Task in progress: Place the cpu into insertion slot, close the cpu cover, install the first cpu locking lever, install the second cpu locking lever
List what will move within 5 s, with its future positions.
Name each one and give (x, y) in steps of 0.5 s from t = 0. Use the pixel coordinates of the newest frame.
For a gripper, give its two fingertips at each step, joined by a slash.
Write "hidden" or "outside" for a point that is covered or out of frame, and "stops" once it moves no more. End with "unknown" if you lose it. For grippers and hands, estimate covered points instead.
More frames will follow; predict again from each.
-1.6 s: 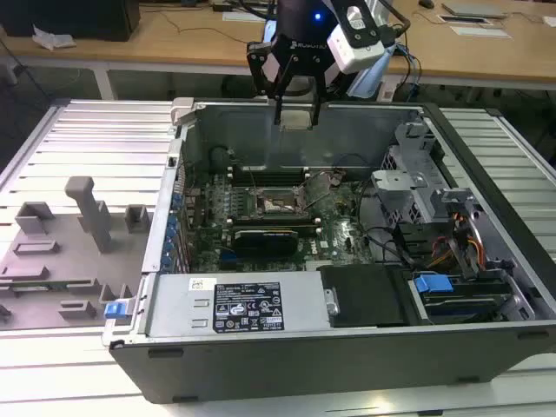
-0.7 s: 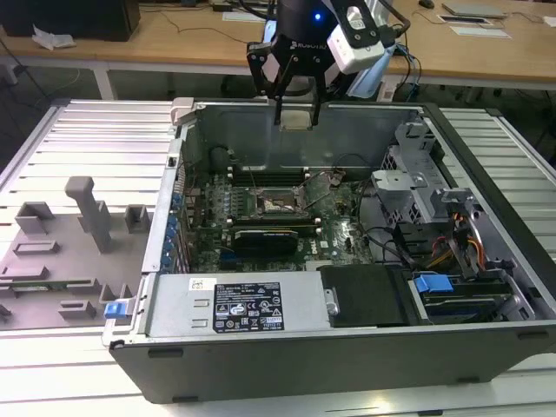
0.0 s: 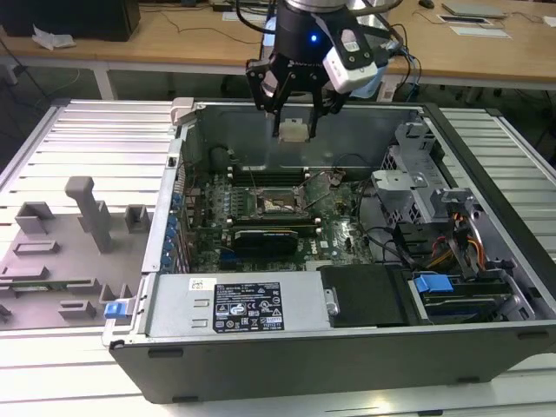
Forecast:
silver CPU chip: (294, 132) (292, 141) (291, 148) (291, 154) (291, 159) (291, 164) (291, 168) (291, 172) (291, 176) (291, 179) (291, 182)
gripper: (309, 133)/(278, 132) (306, 144)/(277, 143) (306, 153)/(277, 150) (306, 159)/(278, 154) (307, 164)/(279, 157) (307, 170)/(281, 161) (307, 176)/(283, 164) (306, 180)/(285, 167) (306, 185)/(287, 169) (305, 188)/(289, 172) (304, 191)/(290, 174)

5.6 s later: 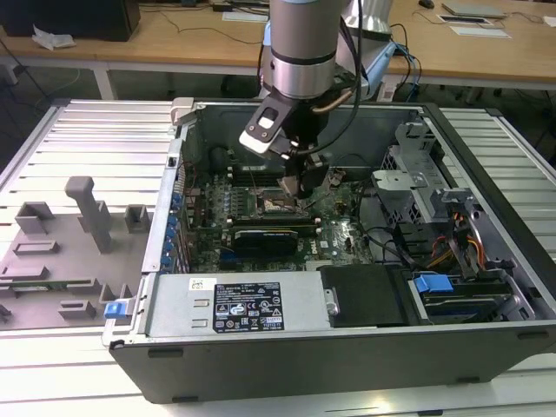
silver CPU chip: (292, 185) (293, 188) (292, 189) (290, 191) (287, 192) (284, 193) (282, 194) (281, 195) stops
gripper: (303, 196)/(293, 178) (302, 199)/(294, 181) (300, 202)/(294, 183) (296, 202)/(291, 183) (292, 203)/(288, 185) (288, 205)/(285, 186) (285, 206)/(282, 187) (283, 207)/(281, 188) (282, 207)/(280, 189) stops

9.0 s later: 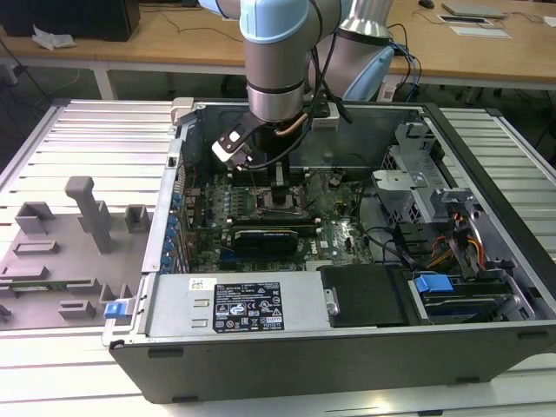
gripper: (280, 204)/(279, 195) (279, 199)/(279, 199) (276, 199)/(276, 199) (278, 199)/(278, 199) (281, 198)/(281, 198) (282, 193)/(282, 192) (283, 184)/(283, 183) (284, 177)/(284, 177) stops

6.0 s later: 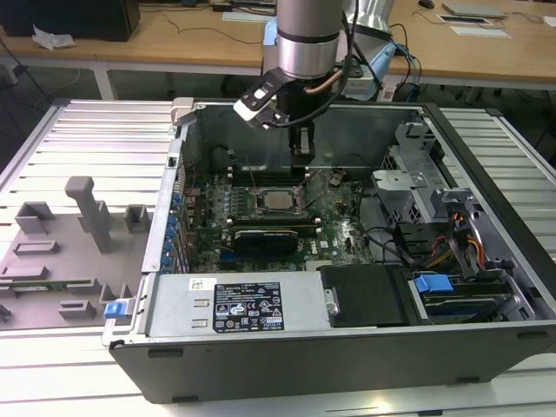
metal CPU socket cover: (314, 189) (314, 189) (314, 189) (314, 189) (314, 189) (314, 189) (312, 188) (309, 187) (306, 186) (299, 189) (293, 193)
gripper: (294, 175)/(294, 175) (309, 175)/(309, 175) (322, 175)/(322, 175) (335, 176)/(335, 175) (336, 179)/(336, 179) (335, 183)/(335, 183) (334, 183)/(334, 183) (328, 182)/(328, 182) (326, 182)/(326, 182) (318, 182)/(318, 182) (311, 182)/(311, 182)

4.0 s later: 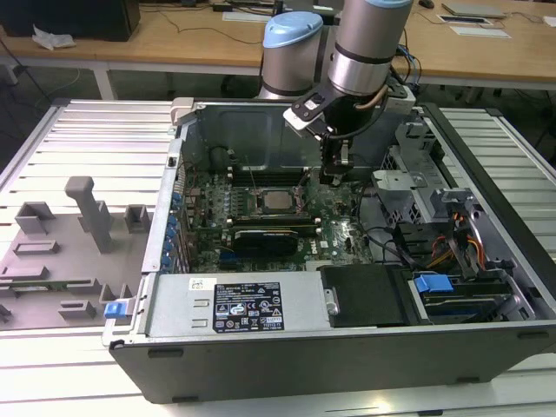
metal CPU socket cover: (306, 186) (299, 189) (293, 193) (287, 196) (280, 199) stops
gripper: (326, 182)/(326, 182) (318, 182)/(318, 182) (311, 182)/(311, 182) (309, 182)/(309, 182) (308, 182)/(308, 182) (305, 182)/(305, 182) (296, 184)/(296, 183) (292, 186)/(292, 185) (285, 189)/(285, 189) (281, 193)/(281, 193) (281, 194)/(281, 194)

